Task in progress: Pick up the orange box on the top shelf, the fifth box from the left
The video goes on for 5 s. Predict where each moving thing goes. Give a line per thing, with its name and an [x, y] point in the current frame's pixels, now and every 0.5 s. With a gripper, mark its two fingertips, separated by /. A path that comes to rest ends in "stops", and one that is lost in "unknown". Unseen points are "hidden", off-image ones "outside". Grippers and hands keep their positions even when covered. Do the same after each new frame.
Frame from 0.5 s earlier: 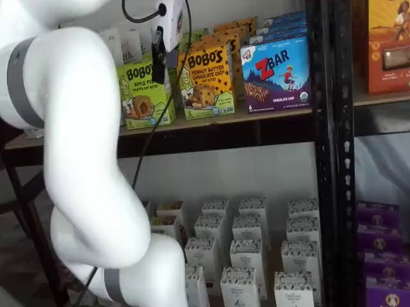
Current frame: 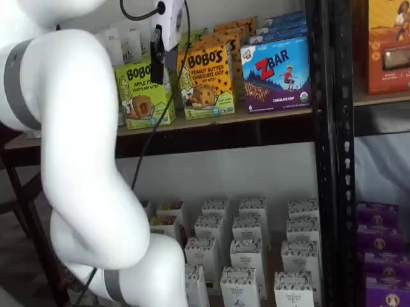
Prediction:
gripper: [159, 80]/[172, 67] [155, 71]/[169, 55] [166, 60]/[179, 41] [180, 54]/[191, 31] [193, 54]/[203, 29] [202, 58]/[211, 36] [203, 66]/[212, 44] [206, 69]/[215, 48] [208, 71]/[216, 52] [208, 74]/[216, 56] [209, 73]/[214, 60]

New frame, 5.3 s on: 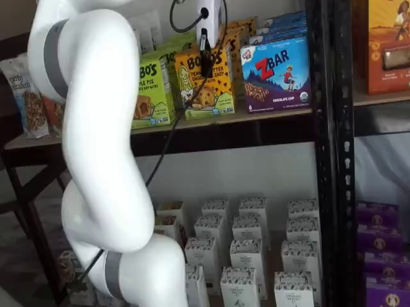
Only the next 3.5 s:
orange Bobo's peanut butter chocolate chip box: [206, 82] [206, 82] [205, 82] [205, 81] [204, 81] [198, 82] [185, 82] [177, 88]
gripper: [209, 73]/[215, 60] [210, 74]/[215, 61] [209, 74]/[214, 61] [209, 73]/[212, 64] [206, 70]/[210, 62] [203, 70]/[207, 63] [186, 68]/[191, 62] [179, 74]/[185, 68]

